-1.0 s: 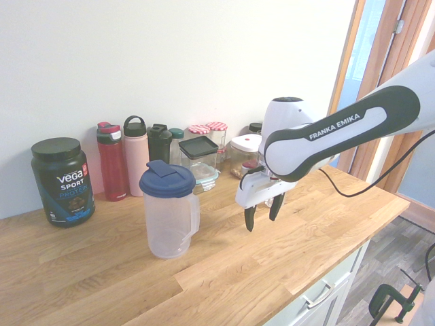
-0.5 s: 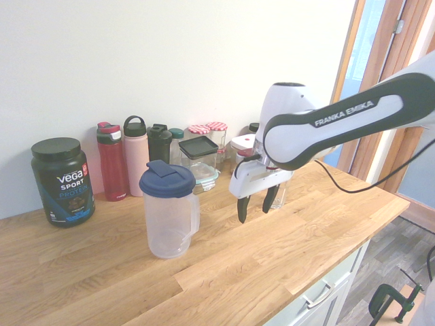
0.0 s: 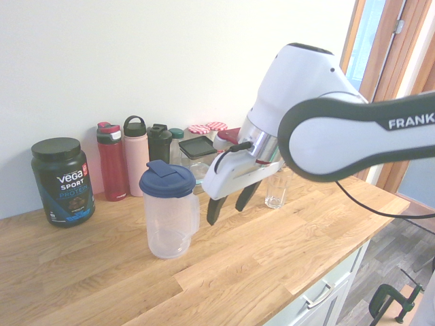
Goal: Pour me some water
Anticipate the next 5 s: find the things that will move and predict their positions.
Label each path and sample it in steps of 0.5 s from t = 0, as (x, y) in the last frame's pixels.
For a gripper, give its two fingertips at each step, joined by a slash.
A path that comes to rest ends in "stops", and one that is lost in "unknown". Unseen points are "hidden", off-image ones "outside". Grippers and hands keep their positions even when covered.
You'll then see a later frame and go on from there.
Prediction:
clear pitcher with blue lid: (170, 209) (170, 209) (170, 209) (170, 209) (169, 206) (173, 196) (240, 189) (320, 194) (348, 171) (343, 159) (330, 161)
robot gripper: (211, 224)/(239, 211) (188, 224)/(216, 211) (181, 223)/(205, 210) (180, 220)/(198, 209) (181, 216)/(191, 210) (186, 204)/(193, 201) (258, 190)/(263, 187) (343, 189)/(347, 186) (372, 163)/(373, 160) (365, 148)/(367, 145) (346, 148)/(348, 146)

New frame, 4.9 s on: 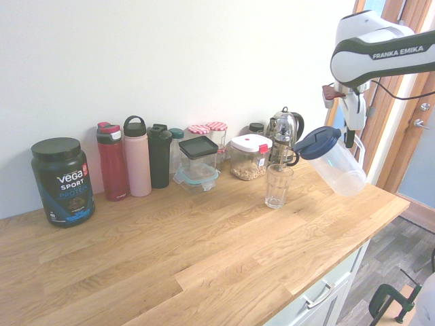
clear pitcher with blue lid: (331, 161) (326, 163) (330, 164) (334, 164) (333, 167) (323, 173) (253, 175) (218, 191) (187, 205) (185, 206) (184, 207)
robot gripper: (349, 148)/(350, 145) (340, 149)/(342, 147) (347, 151)/(347, 148) (354, 152)/(353, 150) (356, 157)/(354, 154) (348, 166)/(346, 162) (278, 173)/(279, 170) (240, 192)/(244, 189) (207, 210)/(212, 206) (204, 212)/(209, 209) (202, 214)/(207, 211)

